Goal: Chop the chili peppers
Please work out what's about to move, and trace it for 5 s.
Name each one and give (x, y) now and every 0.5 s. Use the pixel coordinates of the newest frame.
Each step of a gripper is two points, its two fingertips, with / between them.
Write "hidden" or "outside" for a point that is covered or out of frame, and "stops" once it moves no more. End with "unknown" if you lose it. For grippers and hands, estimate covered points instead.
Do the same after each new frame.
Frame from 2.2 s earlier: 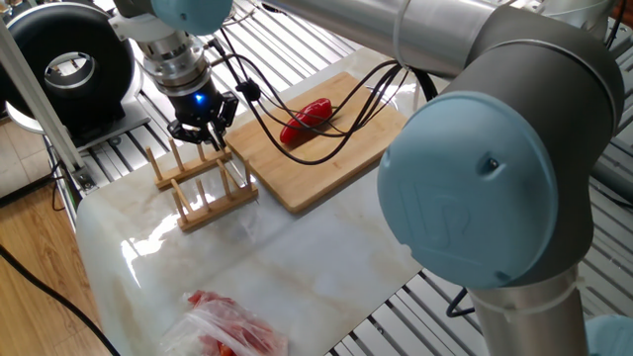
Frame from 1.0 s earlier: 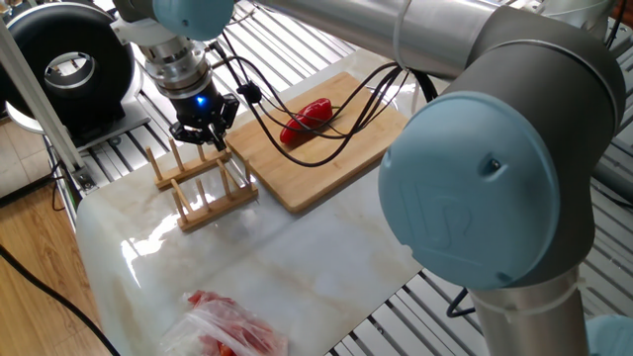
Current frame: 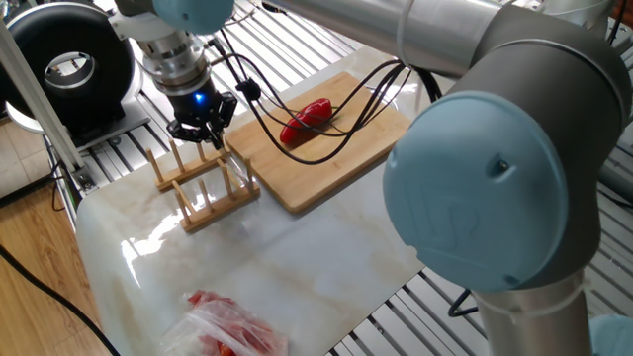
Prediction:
steel cleaver knife: (220, 149) (220, 139) (228, 118) (238, 90) (248, 78) (256, 81) (265, 83) (272, 90) (279, 101) (280, 98) (276, 89)
gripper: (219, 147)/(220, 147) (214, 133)/(215, 132) (222, 115)/(222, 114) (238, 87)/(238, 86) (243, 77)/(243, 76) (251, 78)/(251, 77) (262, 83)/(262, 82) (277, 89)/(278, 89) (277, 101)/(278, 101) (277, 101)/(278, 100) (274, 86)/(274, 86)

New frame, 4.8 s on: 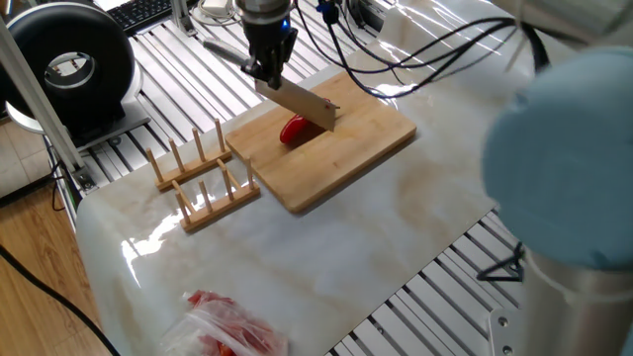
steel cleaver knife: (278, 89) (274, 88) (274, 89) (273, 90) (272, 91) (273, 92) (273, 96) (275, 99) (275, 99) (273, 101) (273, 104)
gripper: (276, 88)/(276, 88) (268, 85)/(269, 85) (268, 86)/(269, 86) (267, 88)/(267, 87) (266, 88)/(266, 88) (266, 90)/(267, 90) (269, 95)/(269, 95) (270, 97)/(270, 96) (269, 97)/(269, 97) stops

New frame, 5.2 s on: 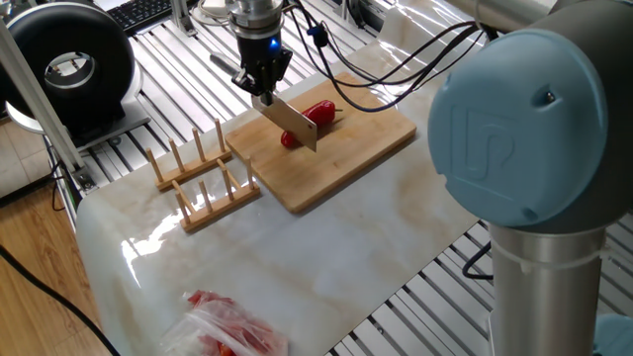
small red chili tip: (288, 140) (287, 138) (286, 135) (286, 135) (286, 137) (286, 138) (285, 138) (284, 138) (284, 138) (273, 148) (266, 150)

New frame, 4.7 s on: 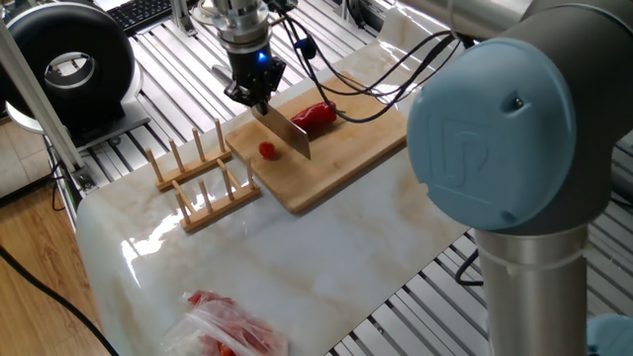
steel cleaver knife: (269, 115) (272, 104) (276, 98) (281, 92) (281, 92) (280, 94) (281, 95) (283, 94) stops
gripper: (264, 112)/(265, 112) (266, 103)/(266, 102) (272, 87)/(273, 86) (278, 85)/(279, 85) (276, 88)/(276, 87) (275, 91)/(275, 91) (276, 92)/(277, 92) (278, 91)/(278, 91) stops

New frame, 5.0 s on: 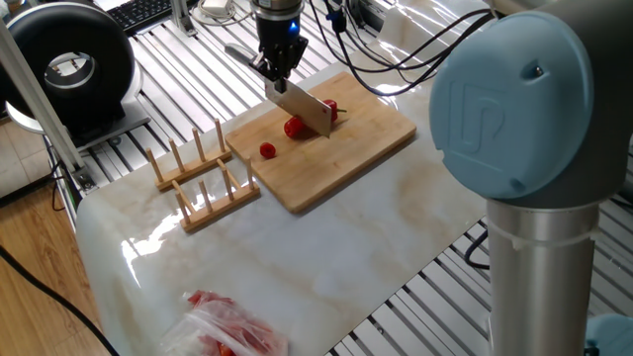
steel cleaver knife: (287, 93) (287, 94) (287, 96) (287, 98) (289, 102) (288, 103) (280, 101) (280, 104) stops
gripper: (281, 90)/(281, 90) (280, 91)/(280, 91) (279, 93)/(279, 92) (278, 94)/(278, 94) (277, 95)/(277, 95) (275, 95)/(276, 95) (274, 97)/(275, 97) (274, 99)/(274, 99) (271, 102)/(271, 102) stops

